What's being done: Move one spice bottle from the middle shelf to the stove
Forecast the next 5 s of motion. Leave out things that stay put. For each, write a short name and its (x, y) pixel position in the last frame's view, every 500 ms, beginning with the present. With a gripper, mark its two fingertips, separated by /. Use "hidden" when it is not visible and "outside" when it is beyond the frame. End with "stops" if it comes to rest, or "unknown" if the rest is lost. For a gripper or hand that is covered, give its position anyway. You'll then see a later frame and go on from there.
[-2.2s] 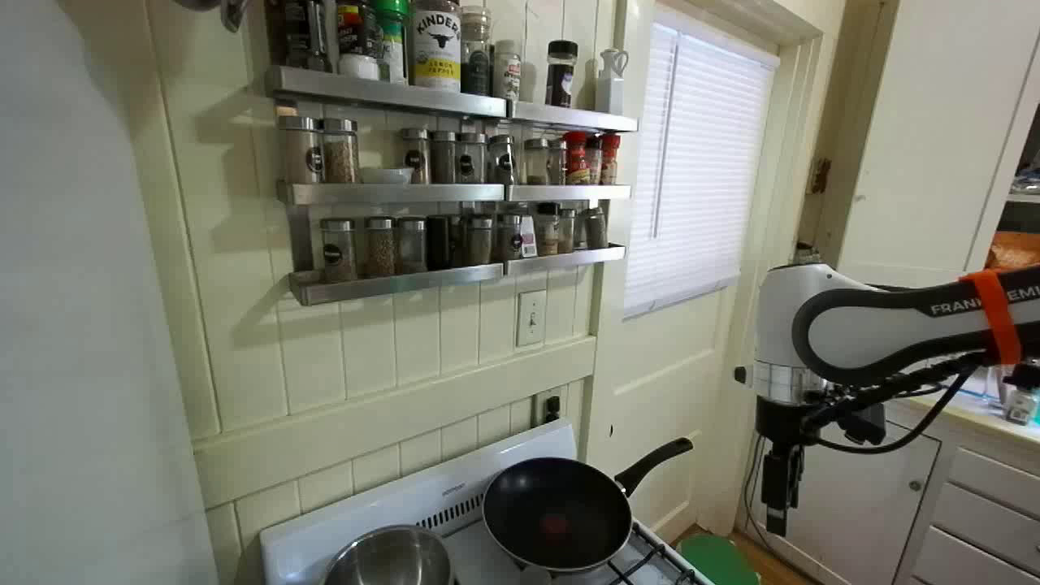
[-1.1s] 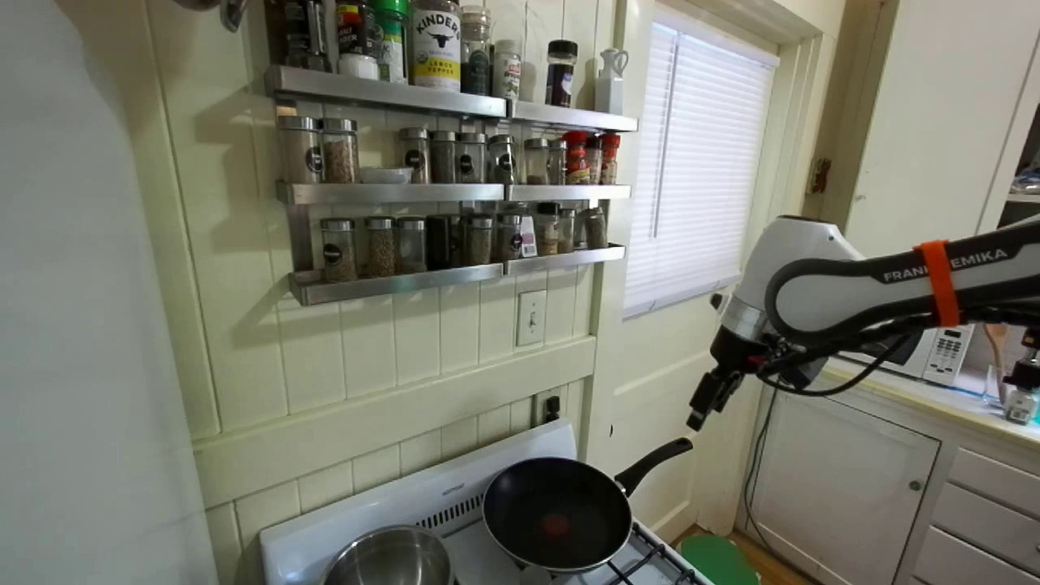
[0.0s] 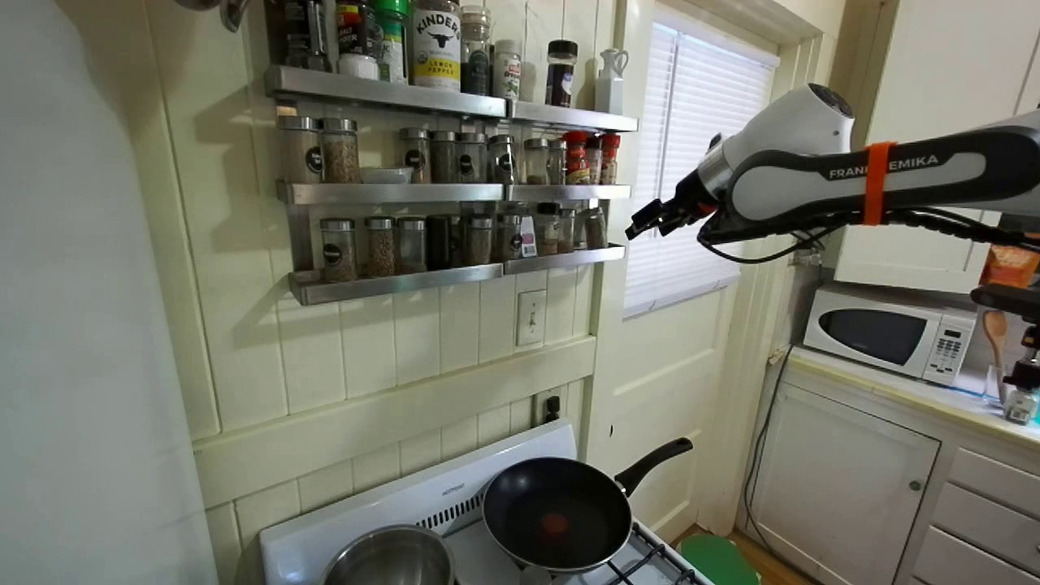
gripper: (659, 233)/(629, 237) (669, 190)/(636, 192) (668, 170)/(635, 171) (657, 164)/(625, 164) (628, 153)/(606, 152) (631, 154)/(612, 153) (620, 153)/(603, 151) (609, 155)/(592, 152) (605, 155)/(588, 153) stops

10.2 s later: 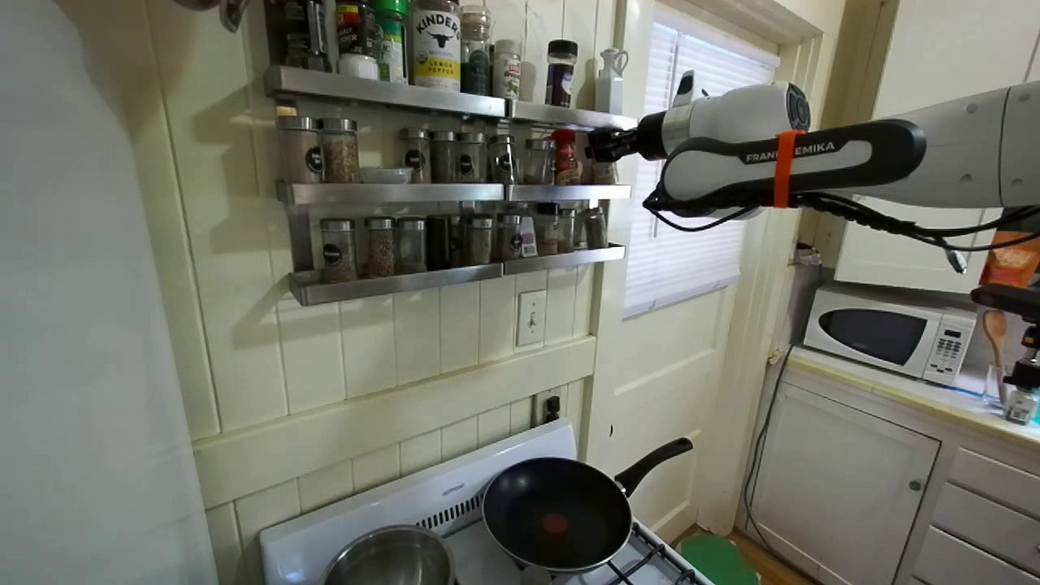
black-capped spice bottle: (601, 159) (605, 159) (605, 159) (605, 157) (609, 156) (614, 154) (632, 132) (640, 113) (634, 132) (600, 197) (565, 263)
gripper: (602, 145)/(587, 153) (603, 144)/(588, 155) (602, 143)/(589, 156) (601, 141)/(588, 157) (602, 141)/(591, 158) (605, 140)/(595, 160) (625, 118)/(615, 137) (634, 99)/(625, 112) (625, 119)/(619, 126) (621, 121)/(615, 127) (549, 245)/(552, 258)

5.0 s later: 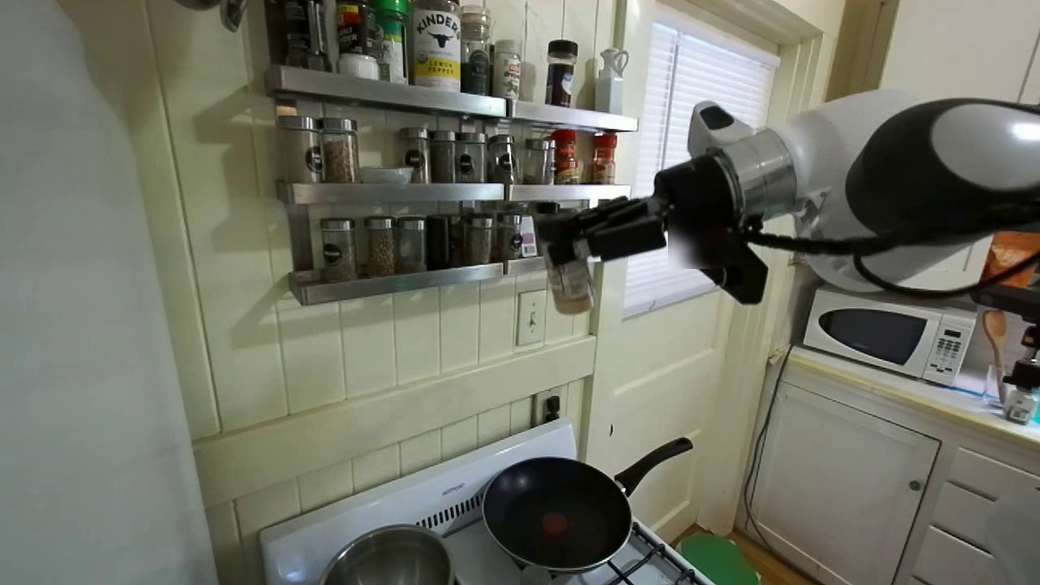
black-capped spice bottle: (565, 263) (577, 373) (588, 483) (591, 534) hidden hidden hidden hidden hidden hidden hidden
gripper: (549, 245)/(552, 258) (552, 427)/(566, 461) (560, 473)/(576, 509) (558, 479)/(575, 515) (552, 583)/outside outside outside outside outside outside outside

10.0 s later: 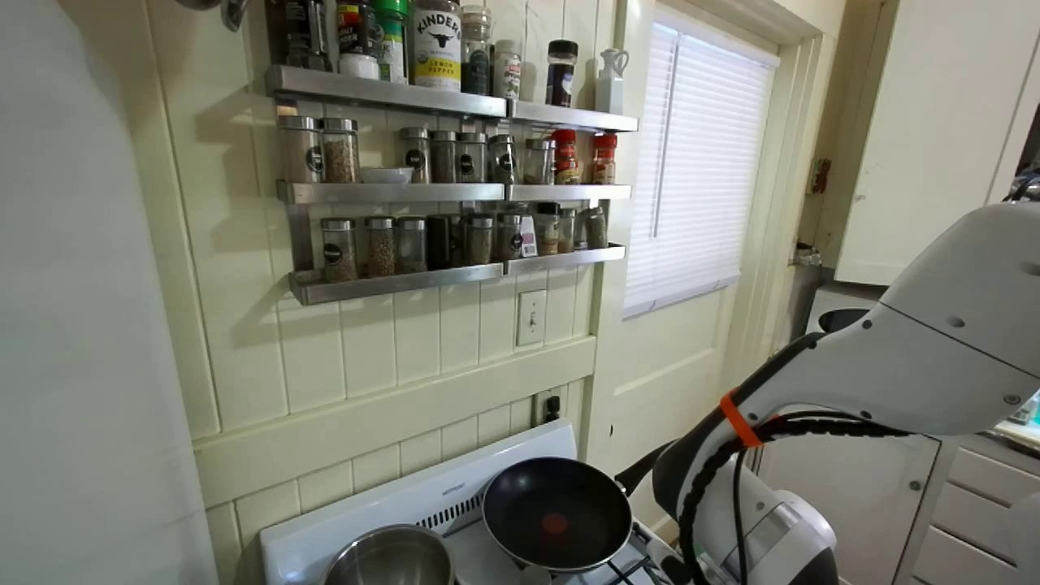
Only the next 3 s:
gripper: outside outside outside outside outside outside (789, 545)/outside

